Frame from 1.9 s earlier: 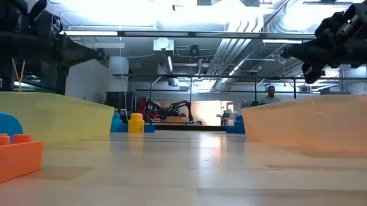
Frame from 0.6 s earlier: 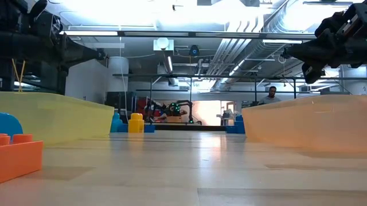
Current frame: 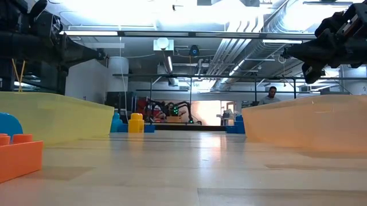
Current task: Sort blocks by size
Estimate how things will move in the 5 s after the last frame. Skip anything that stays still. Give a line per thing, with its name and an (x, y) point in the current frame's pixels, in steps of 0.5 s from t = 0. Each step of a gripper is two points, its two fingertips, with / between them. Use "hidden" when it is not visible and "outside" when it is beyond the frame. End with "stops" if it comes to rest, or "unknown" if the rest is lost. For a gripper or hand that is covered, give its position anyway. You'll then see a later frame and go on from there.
robot's left gripper: (99, 56)/(99, 55) (99, 56)/(99, 55) (99, 56)/(99, 55) (99, 56)/(99, 55) (99, 56)/(99, 55) (99, 56)/(99, 55) (99, 56)/(99, 55) (99, 56)/(99, 56) (94, 27)/(94, 26) (93, 66)/(93, 66) (94, 91)/(97, 90)

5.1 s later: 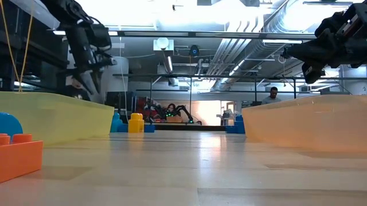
blue block: hidden hidden hidden hidden (98, 74) (49, 73) hidden hidden hidden hidden hidden
robot's left gripper: (93, 95)/(99, 94) (90, 119)/(105, 117) (91, 123)/(105, 123) (97, 116)/(102, 115) (105, 66)/(110, 63) (48, 72)/(56, 69) (79, 78)/(101, 66) (116, 106)/(132, 104) (115, 107)/(132, 107) (164, 88)/(176, 77) (154, 42)/(161, 28)

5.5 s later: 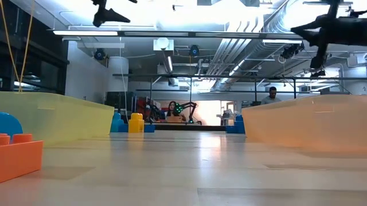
blue block: hidden hidden hidden hidden hidden (213, 57) (136, 55) hidden hidden hidden hidden
robot's left gripper: (130, 21)/(137, 4) (135, 14)/outside (134, 12)/outside (134, 12)/outside (136, 7)/outside (137, 0)/outside (137, 1)/outside (137, 1)/outside (137, 1)/outside (128, 63)/(141, 54) (109, 107)/(125, 108)
robot's right gripper: (289, 29)/(289, 29) (272, 88)/(272, 88) (260, 111)/(271, 113) (264, 125)/(277, 125) (272, 116)/(279, 116) (204, 52)/(208, 60) (130, 48)/(132, 58) (87, 35)/(94, 57) (143, 63)/(147, 77) (203, 75)/(207, 85) (230, 62)/(242, 73)

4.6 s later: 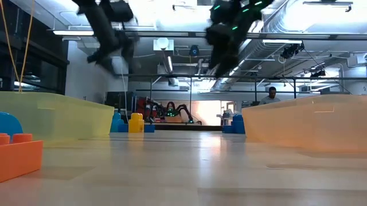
light blue block: (116, 123) (116, 123) (116, 123) (116, 123) (116, 123) (117, 108) (120, 90) (122, 71) (65, 65) hidden hidden
robot's left gripper: (116, 81)/(131, 76) (108, 109)/(125, 110) (106, 118)/(124, 119) (111, 119)/(125, 119) (112, 118)/(124, 118) (111, 125)/(123, 125) (114, 115)/(119, 115) (116, 69)/(119, 66) (63, 63)/(70, 61) (75, 60)/(88, 47) outside
robot's right gripper: (211, 70)/(217, 78) (231, 62)/(243, 73) (231, 62)/(243, 73) (231, 62)/(243, 73) (231, 62)/(242, 73) (231, 62)/(243, 73) (231, 62)/(242, 73) (231, 62)/(242, 73) (231, 62)/(242, 73) (230, 62)/(242, 73) (228, 54)/(238, 69)

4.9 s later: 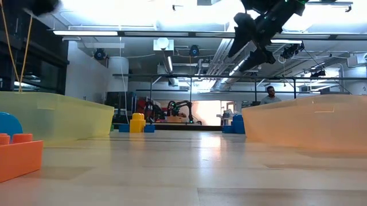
wide yellow block: hidden hidden hidden hidden hidden (1, 43) (17, 67) hidden hidden hidden hidden
robot's left gripper: outside/(5, 16) outside outside outside outside outside (22, 60)/(29, 58) (46, 65)/(64, 57) (54, 63)/(74, 54) stops
robot's right gripper: (228, 57)/(239, 71) (219, 15)/(229, 43) outside/(242, 21) outside/(244, 21) outside/(244, 22) outside/(245, 24) outside/(244, 23) outside outside outside outside

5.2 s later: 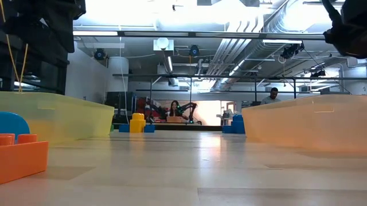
blue block: hidden hidden hidden (197, 7) (101, 13) (73, 40) hidden hidden hidden hidden hidden
robot's left gripper: (55, 63)/(72, 54) (54, 63)/(72, 53) (57, 55)/(72, 42) (92, 6)/outside outside outside outside outside stops
robot's right gripper: outside outside outside outside (106, 3)/(113, 15) (82, 28)/(89, 46) (98, 5)/(103, 30) outside/(230, 4) outside outside outside

